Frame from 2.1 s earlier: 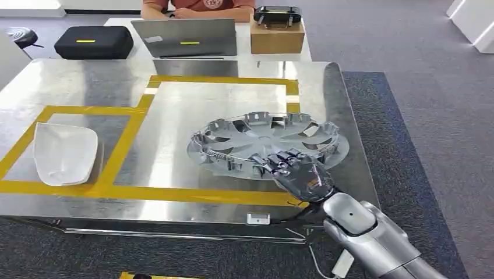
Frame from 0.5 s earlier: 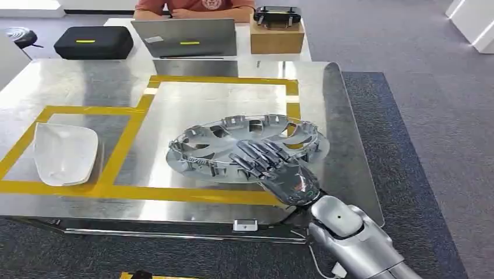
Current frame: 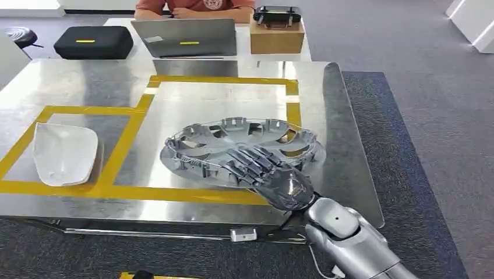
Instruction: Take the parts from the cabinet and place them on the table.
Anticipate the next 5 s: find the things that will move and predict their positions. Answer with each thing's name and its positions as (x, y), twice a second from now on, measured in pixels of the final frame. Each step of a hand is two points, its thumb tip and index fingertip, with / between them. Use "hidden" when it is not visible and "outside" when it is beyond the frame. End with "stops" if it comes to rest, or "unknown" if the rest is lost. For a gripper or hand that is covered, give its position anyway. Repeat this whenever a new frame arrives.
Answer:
silver wheel cover: (242, 153) (240, 146) (250, 130) (255, 128) (251, 134) (248, 140) (249, 139) (252, 139) (243, 133) (238, 125) (247, 110)
white mirror cover: (66, 154) (66, 154) (66, 154) (66, 154) (66, 152) (66, 150) (66, 150) (66, 150) (60, 146) (59, 140) (75, 126)
right robot hand: (240, 178)/(221, 163) (237, 168)/(220, 151) (254, 146)/(242, 126) (262, 139)/(249, 113) (248, 138)/(227, 101) (234, 136)/(206, 89) (226, 149)/(202, 119) (224, 152)/(198, 121) (225, 151)/(203, 120) (226, 152)/(208, 120) (235, 156)/(223, 124)

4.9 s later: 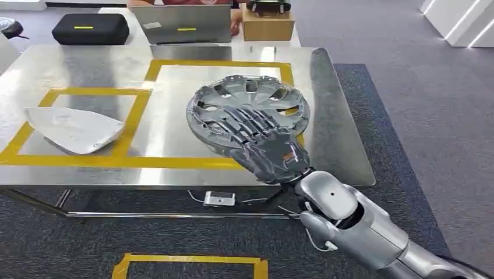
silver wheel cover: (248, 113) (242, 99) (256, 85) (245, 73) (247, 60) (246, 45) (247, 33) (241, 23) (242, 20) (245, 18) (249, 16)
white mirror cover: (74, 129) (79, 114) (98, 96) (98, 87) (110, 72) (117, 56) (125, 41) (127, 32) (131, 28) (137, 25) (142, 21)
right robot hand: (231, 153)/(216, 123) (253, 166)/(251, 130) (295, 193)/(299, 156) outside outside outside outside outside outside outside outside

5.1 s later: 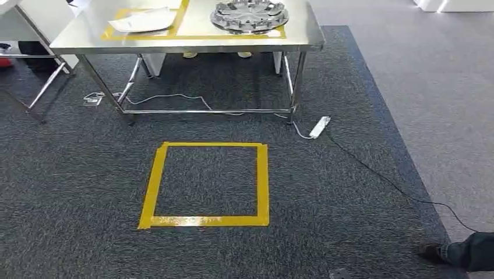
silver wheel cover: (249, 15) (289, 15) (364, 22) (425, 36) (481, 50) hidden hidden hidden hidden hidden hidden
white mirror cover: (144, 21) (185, 16) (260, 14) (333, 21) (406, 27) hidden hidden hidden hidden hidden hidden

